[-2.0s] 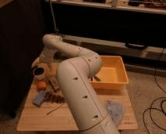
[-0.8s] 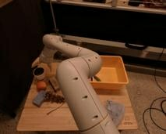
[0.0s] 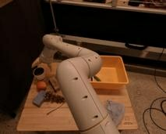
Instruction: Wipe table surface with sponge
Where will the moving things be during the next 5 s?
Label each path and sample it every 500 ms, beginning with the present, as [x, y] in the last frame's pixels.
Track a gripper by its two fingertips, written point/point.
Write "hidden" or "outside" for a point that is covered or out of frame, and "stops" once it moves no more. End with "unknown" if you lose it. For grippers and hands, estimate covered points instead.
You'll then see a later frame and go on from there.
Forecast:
robot's right gripper: [31, 67]/[48, 70] [29, 71]/[47, 73] [26, 80]/[46, 81] [22, 87]/[42, 87] [21, 92]/[42, 92] [21, 92]/[42, 93] [21, 92]/[41, 97] [21, 95]/[40, 100] [25, 95]/[44, 100] [26, 95]/[45, 99] [25, 96]/[44, 100]

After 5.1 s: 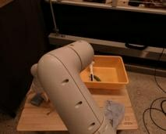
blue sponge: [38, 98] [38, 98] [38, 98] [37, 98] [37, 98] [36, 98] [36, 98] [43, 103] [41, 107] [35, 108] [40, 102]
robot's right gripper: [25, 97]/[43, 100] [23, 98]/[41, 102] [22, 99]/[41, 103] [23, 99]/[41, 102] [30, 99]/[36, 101] [33, 99]/[34, 100] [35, 101]/[36, 101] [43, 105]/[44, 105] [40, 110]/[42, 110] [33, 111]/[34, 111] [39, 101]/[40, 101]

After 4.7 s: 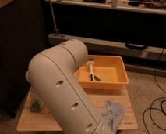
blue sponge: [36, 104] [43, 100] [45, 106] [38, 111] [37, 106] [42, 103] [43, 108] [41, 111] [36, 107] [39, 105] [45, 105]
metal fork: hidden [61, 108] [61, 108] [61, 108] [61, 108] [61, 108] [62, 110] stops
robot's right gripper: [34, 107]/[36, 107] [41, 100]/[43, 100] [44, 107]/[45, 107] [36, 114]/[38, 114] [34, 107]/[35, 107] [41, 103]/[42, 103] [44, 110]/[45, 110] [39, 114]/[40, 114] [32, 110]/[34, 110] [40, 101]/[41, 101] [47, 103]/[48, 104]

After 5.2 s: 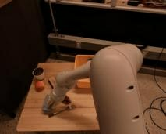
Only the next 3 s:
blue sponge: [48, 104] [43, 109] [36, 110] [37, 103] [44, 101] [48, 105] [43, 113]
robot's right gripper: [47, 106]/[48, 106] [41, 116]/[42, 116] [34, 114]/[35, 114] [34, 105]/[36, 105] [45, 103]/[46, 103] [48, 107]/[50, 108] [41, 118]/[42, 118]

